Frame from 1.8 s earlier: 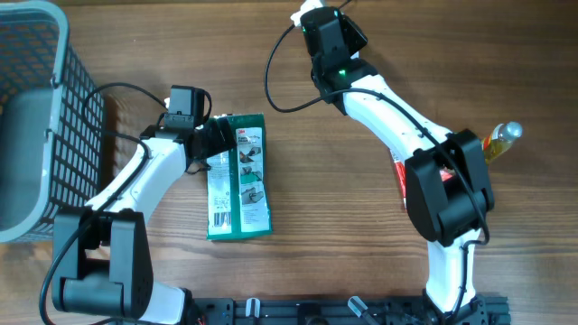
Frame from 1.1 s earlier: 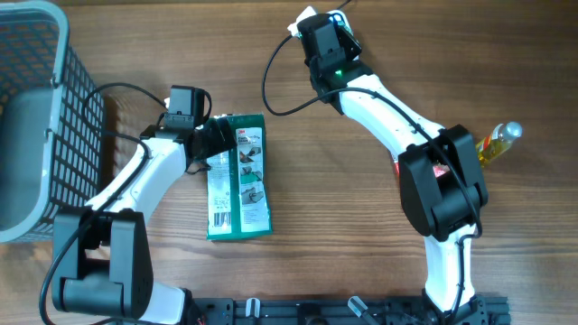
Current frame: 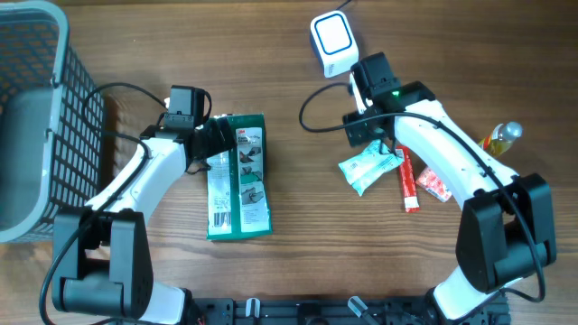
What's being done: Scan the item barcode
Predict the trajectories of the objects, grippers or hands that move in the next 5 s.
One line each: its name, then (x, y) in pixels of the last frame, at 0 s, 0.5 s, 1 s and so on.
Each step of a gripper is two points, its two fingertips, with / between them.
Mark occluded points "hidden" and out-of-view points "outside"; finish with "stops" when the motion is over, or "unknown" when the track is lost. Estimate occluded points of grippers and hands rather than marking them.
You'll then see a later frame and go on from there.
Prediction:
green 3M glove package: (238, 177) (238, 177) (238, 177) (238, 177) (238, 177) (240, 177) (250, 178) (260, 178) (267, 175) stops
light teal wipes packet: (370, 167) (384, 167) (397, 166) stops
robot's left gripper: (189, 151)/(227, 137) (189, 151)/(227, 137) (189, 151)/(227, 137) (189, 151)/(227, 137) (190, 160)/(228, 145) (209, 172)/(209, 172) (235, 175)/(235, 175) (237, 175)/(240, 174) (236, 174)/(248, 171) (239, 187)/(241, 186) (239, 186)/(242, 185)
robot's right gripper: (353, 132)/(381, 123) (337, 147)/(339, 147) (376, 171)/(383, 172) (321, 156)/(346, 163) (286, 173)/(313, 176) (289, 172)/(313, 175) (282, 184)/(304, 188) (273, 204)/(290, 208) (284, 184)/(295, 186) (283, 179)/(307, 185) (279, 196)/(301, 200)

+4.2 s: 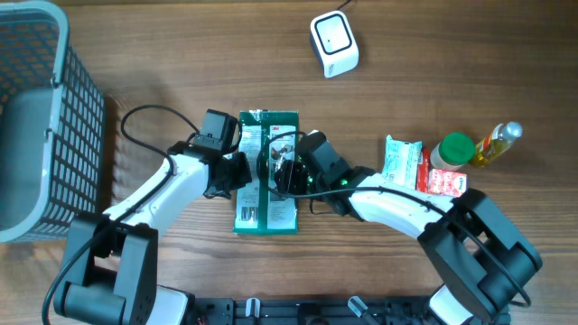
green 3M glove package: (267, 172) (267, 172) (267, 173) (267, 172) (268, 172) (276, 170) (297, 156) (298, 148) (309, 128) (313, 58) hidden
robot's left gripper: (237, 180)/(241, 178) (239, 187)/(241, 186) (239, 186)/(242, 185) (239, 186)/(242, 185) (237, 185)/(245, 183) (189, 160)/(211, 154) (191, 160)/(223, 154) (178, 161)/(216, 150) stops
robot's right gripper: (277, 177)/(299, 182) (293, 183)/(315, 189) (269, 204)/(288, 206) (259, 198)/(274, 199) (269, 197)/(270, 197) (277, 195)/(278, 195) (301, 184)/(301, 184) (302, 184)/(303, 184) (324, 160)/(325, 159) (327, 62)/(327, 62) (323, 7)/(323, 7)

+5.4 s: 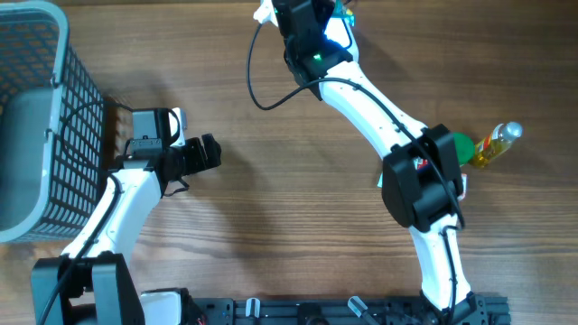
green 3M glove package: (325, 9) hidden hidden hidden (387, 91) (389, 133) (388, 167) (378, 167) stops
robot's right gripper: outside (318, 30)/(318, 30) (307, 36)/(308, 36) (317, 34)/(317, 34) (383, 114)/(384, 115) (389, 185)/(390, 185) (392, 188)/(418, 187) (383, 154)/(430, 156) (364, 93)/(409, 100) (364, 91)/(409, 98) (393, 61)/(445, 73)

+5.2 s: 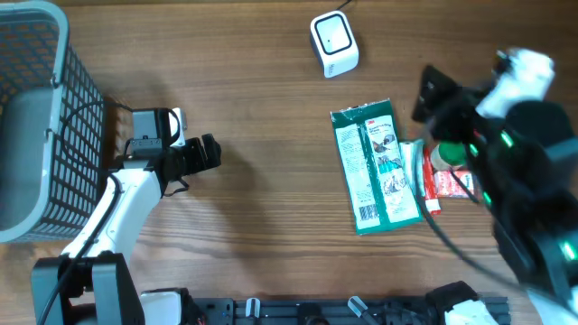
robot's left gripper: (179, 161)/(217, 150) (179, 161)/(217, 150) (179, 161)/(217, 150) (179, 161)/(217, 150) (179, 161)/(217, 150) (178, 159)/(216, 148) (136, 128)/(187, 124) (132, 177)/(186, 177) (112, 159)/(173, 168) (149, 169)/(195, 166) (154, 171)/(203, 173)
robot's right gripper: (428, 71)/(485, 84) (516, 160)/outside (448, 159)/(505, 153) (411, 169)/(458, 164) stops

